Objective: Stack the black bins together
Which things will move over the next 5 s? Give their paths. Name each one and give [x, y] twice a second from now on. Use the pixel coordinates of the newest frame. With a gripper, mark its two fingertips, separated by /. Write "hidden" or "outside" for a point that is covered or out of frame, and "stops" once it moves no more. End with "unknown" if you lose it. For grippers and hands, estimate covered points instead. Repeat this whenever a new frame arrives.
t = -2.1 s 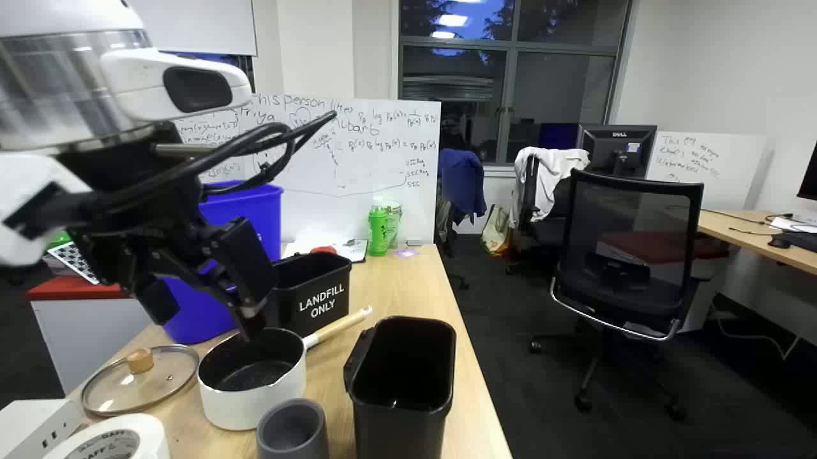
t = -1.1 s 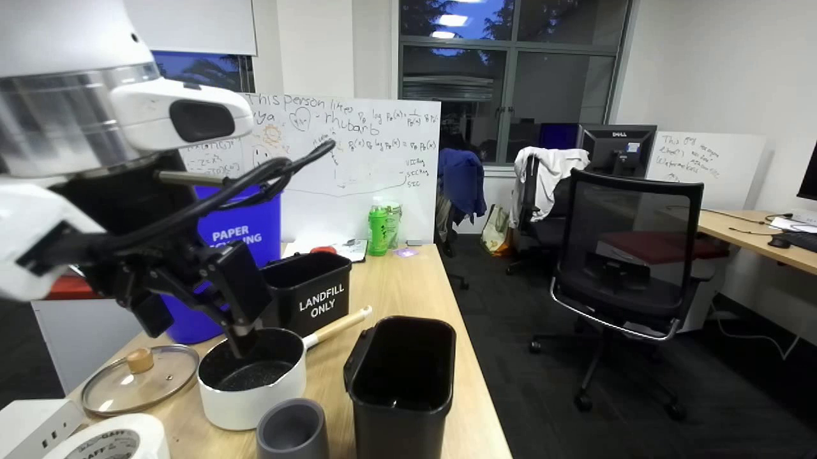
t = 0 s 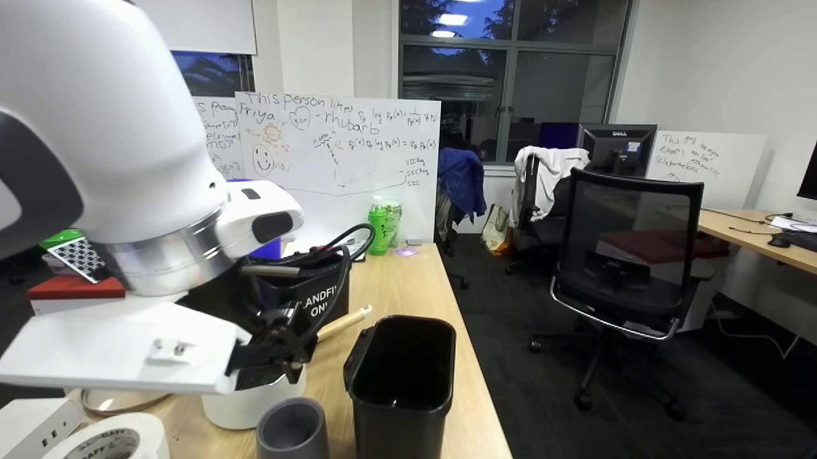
black landfill bin: [401, 397] [401, 397] [401, 397] [401, 397] [401, 397] [401, 397] [406, 399] [423, 406] [423, 399] [414, 364] [397, 328]
robot gripper: [294, 381]/[217, 370] [299, 381]/[227, 367] [304, 380]/[236, 363] [316, 380]/[254, 361] [358, 381]/[304, 360] [385, 395]/[335, 371] [392, 390]/[348, 368] [383, 388]/[373, 382] [383, 379]/[373, 372] [379, 333]/[369, 328] [362, 295]/[353, 291]

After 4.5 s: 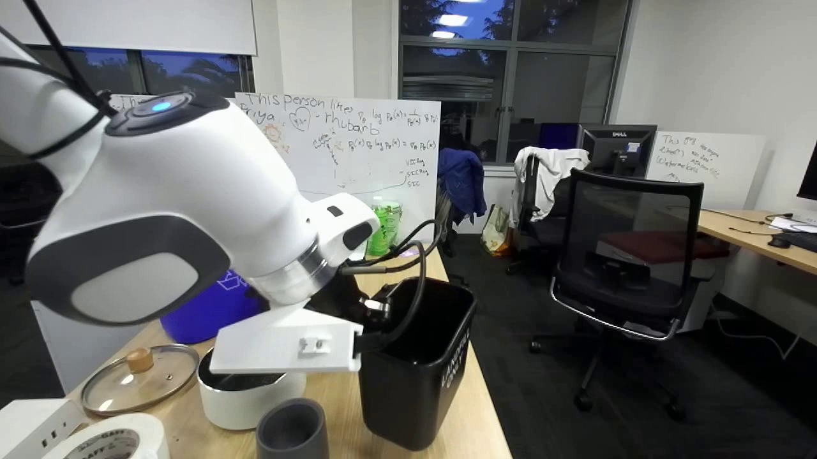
black landfill bin: [414, 362] [395, 326] [377, 290] [360, 271] [357, 272] [357, 270] [362, 245] [364, 214] [352, 205] [334, 206] [317, 207]
robot gripper: [379, 330]/[369, 325] [361, 293]/[351, 289] [343, 256]/[334, 253] [325, 236]/[316, 233] [323, 237]/[314, 235] [323, 236]/[314, 234] [328, 216]/[319, 214] [328, 185]/[319, 184] [315, 173]/[306, 172] [298, 171]/[289, 169] [282, 170]/[273, 170]

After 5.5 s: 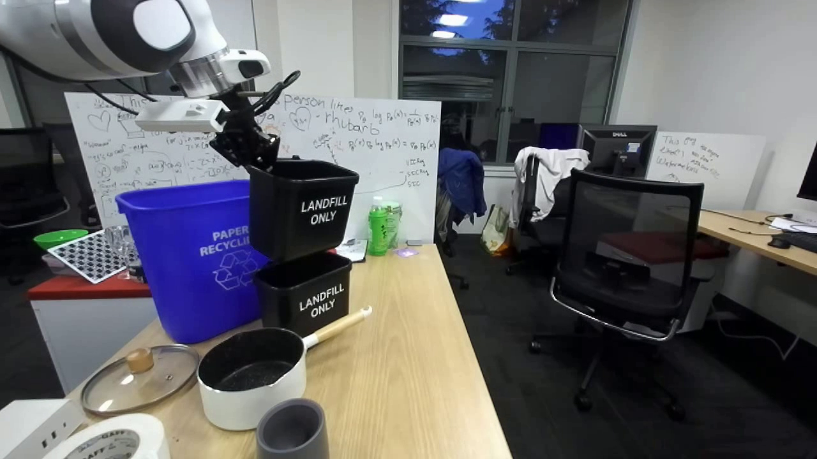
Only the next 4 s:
black landfill bin: [301, 209] [292, 222] [290, 236] [288, 239] [286, 242] [290, 247] [294, 253] [287, 266] [287, 273]
robot gripper: [267, 172]/[258, 172] [258, 185]/[249, 185] [254, 199]/[245, 199] [253, 201]/[244, 201] [253, 204]/[244, 204] [263, 211]/[254, 211] [275, 218]/[262, 217] [283, 215]/[250, 214] [283, 215]/[250, 214]

